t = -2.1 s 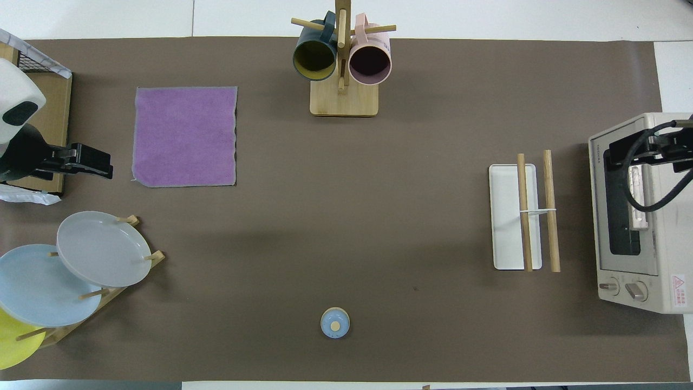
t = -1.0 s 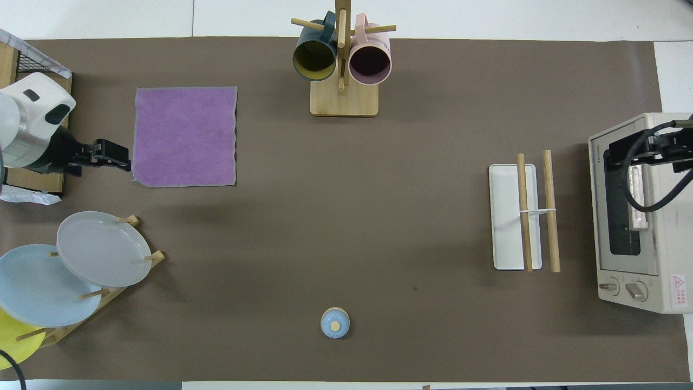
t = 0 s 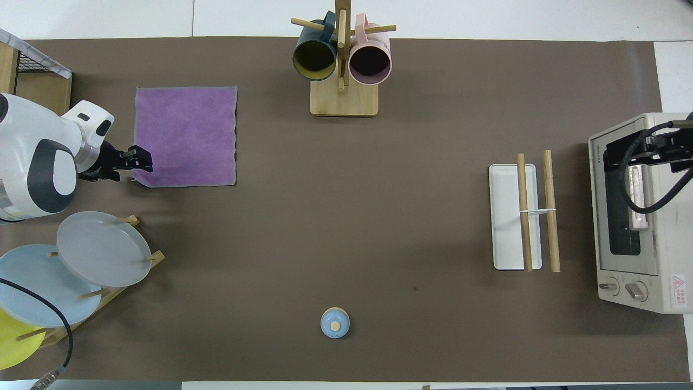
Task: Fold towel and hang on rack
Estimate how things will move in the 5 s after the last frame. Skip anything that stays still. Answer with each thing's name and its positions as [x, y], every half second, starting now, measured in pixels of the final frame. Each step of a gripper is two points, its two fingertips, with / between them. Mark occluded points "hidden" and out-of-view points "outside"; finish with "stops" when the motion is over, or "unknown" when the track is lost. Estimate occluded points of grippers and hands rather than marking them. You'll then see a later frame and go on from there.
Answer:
purple and grey towel: [185, 136] [185, 136] [185, 136] [186, 136] [192, 135] [209, 140] [216, 143] stops
robot's left gripper: [148, 166]/[118, 175] [144, 172]/[125, 178] [136, 177]/[136, 177] [144, 171]/[143, 171] [155, 160]/[154, 160] [221, 168]/[220, 167] [233, 183]/[204, 174] [201, 162]/[164, 161] [210, 162]/[176, 161] [210, 163]/[188, 163] [205, 164]/[195, 163]
robot's right gripper: [672, 164]/[609, 164] [672, 164]/[609, 164] [672, 164]/[609, 164] [672, 164]/[609, 164] [672, 164]/[609, 164] [672, 164]/[609, 164] [672, 164]/[609, 164] [674, 165]/[611, 164] [617, 166]/[562, 165] [526, 192]/[481, 172] [498, 200]/[464, 162]

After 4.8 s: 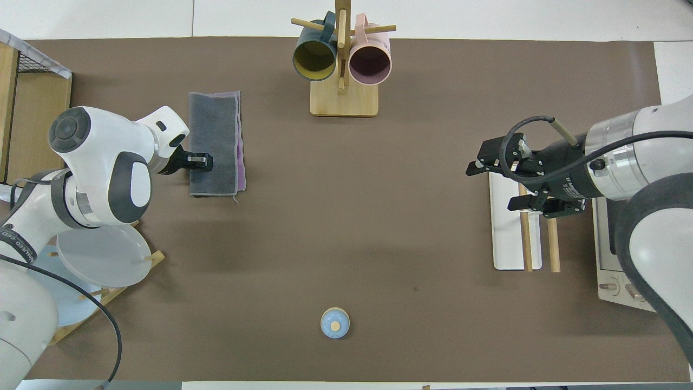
purple and grey towel: [217, 144] [214, 144] [210, 141] [224, 147] [271, 151] [304, 149] [309, 146] stops
robot's left gripper: [210, 164]/[190, 163] [198, 163]/[197, 163] [190, 149]/[189, 149] [211, 137]/[210, 137] [268, 139]/[267, 140] [304, 131]/[305, 132] [302, 123]/[303, 124] [304, 124]/[304, 124] stops
robot's right gripper: [508, 202]/[470, 170] [475, 199]/[448, 152] [466, 204]/[442, 154] [463, 207]/[443, 153] [427, 201]/[412, 145] [378, 208]/[367, 154] [356, 189]/[351, 136] [339, 159]/[333, 107] [341, 146]/[335, 96] [333, 134]/[328, 89] [322, 112]/[321, 107]

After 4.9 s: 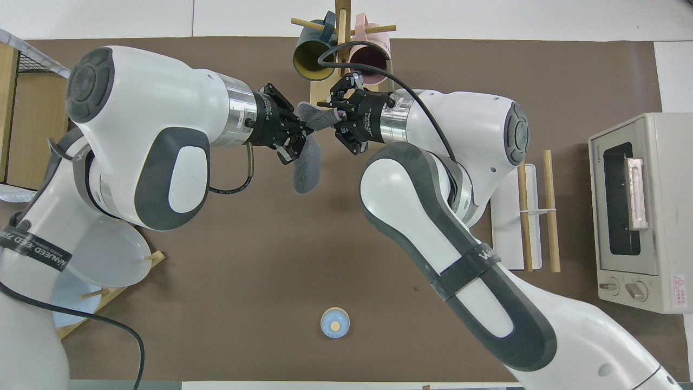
purple and grey towel: [311, 143] [312, 145] [326, 141] [360, 145] [433, 169] [472, 198] [516, 209] [536, 212] [546, 210] stops
robot's left gripper: [306, 127]/[306, 128] [308, 128]/[308, 129] [304, 124]/[312, 140] [276, 111]/[285, 159] [213, 92]/[198, 137] [153, 115]/[114, 138] [122, 143]/[71, 150] [121, 178]/[67, 182] [111, 154]/[56, 159] [114, 154]/[58, 155] [109, 154]/[52, 154]
robot's right gripper: [323, 116]/[321, 102] [319, 118]/[319, 117] [319, 120]/[318, 119] [345, 133]/[344, 132] [437, 147]/[436, 147] [469, 181]/[468, 181] [505, 189]/[505, 189] [571, 203]/[570, 203] [592, 202]/[591, 202] stops

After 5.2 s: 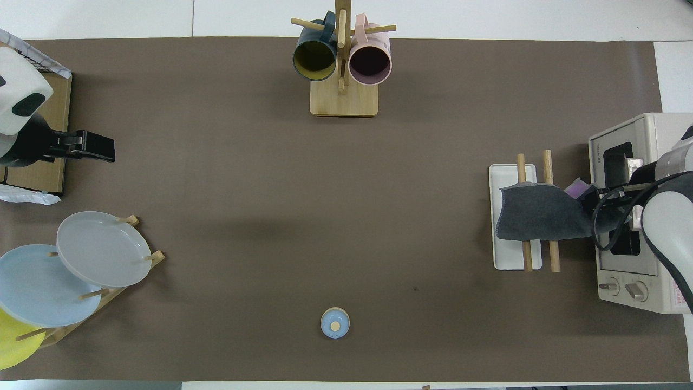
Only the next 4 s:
purple and grey towel: [547, 211] [532, 212] stops
robot's right gripper: [605, 202]/[585, 204] [633, 191]/[587, 198] [641, 192]/[592, 202] [651, 190]/[598, 197] [653, 180]/[598, 187] [647, 176]/[591, 184] [639, 171]/[584, 179] stops

